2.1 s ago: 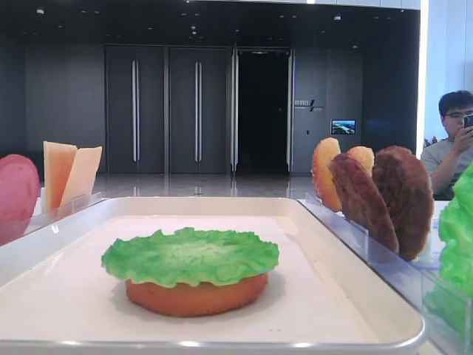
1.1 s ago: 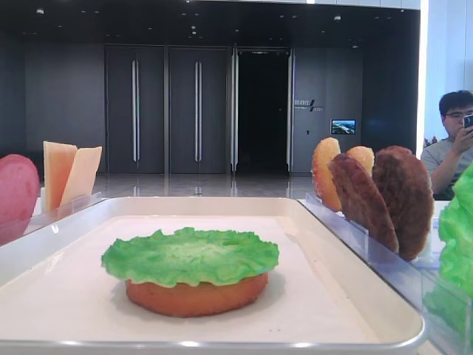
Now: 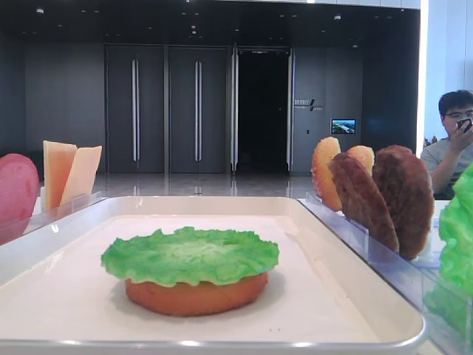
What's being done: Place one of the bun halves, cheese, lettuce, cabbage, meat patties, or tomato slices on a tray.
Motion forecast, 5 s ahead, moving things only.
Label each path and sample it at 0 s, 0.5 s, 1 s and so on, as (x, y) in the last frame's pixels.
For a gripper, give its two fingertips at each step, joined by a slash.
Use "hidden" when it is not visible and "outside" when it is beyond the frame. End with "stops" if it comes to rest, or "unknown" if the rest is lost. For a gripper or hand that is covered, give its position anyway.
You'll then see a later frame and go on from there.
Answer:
red tomato slice: (9, 200) (9, 200) (9, 200) (9, 200) (9, 200) (9, 200) (9, 200) (11, 200) (12, 200) (13, 195) (23, 161)
black robot gripper: outside outside (22, 85)/(11, 86) (43, 111)/(31, 112) (50, 144)/(38, 146) (50, 176)/(25, 176) (43, 195)/(0, 191) (33, 194)/(1, 191) (23, 193)/(2, 191) (16, 188)/(3, 187) (27, 148)/(13, 147)

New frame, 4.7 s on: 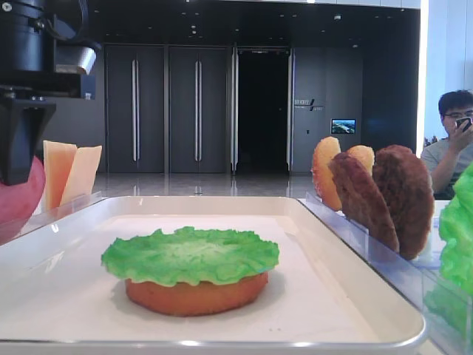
red tomato slice: (13, 189) (30, 140) (27, 112) (1, 106) (125, 70) (227, 54) (224, 149) (223, 206) (225, 225) (221, 228) (214, 247)
black robot gripper: (16, 182)/(3, 180) (35, 121)/(21, 121) (30, 93)/(16, 95) (1, 85)/(1, 88) (122, 45)/(107, 53) (214, 30)/(198, 49) (211, 121)/(194, 138) (212, 180)/(194, 194) (214, 201)/(194, 215) (216, 198)/(184, 227) (169, 148)/(134, 186)

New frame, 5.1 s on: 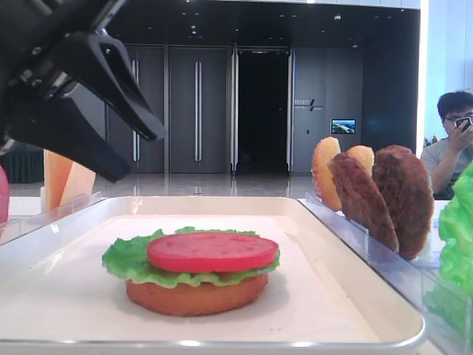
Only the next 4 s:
black robot gripper: (157, 136)/(121, 176) (69, 62)/(32, 98) outside outside outside outside outside outside outside

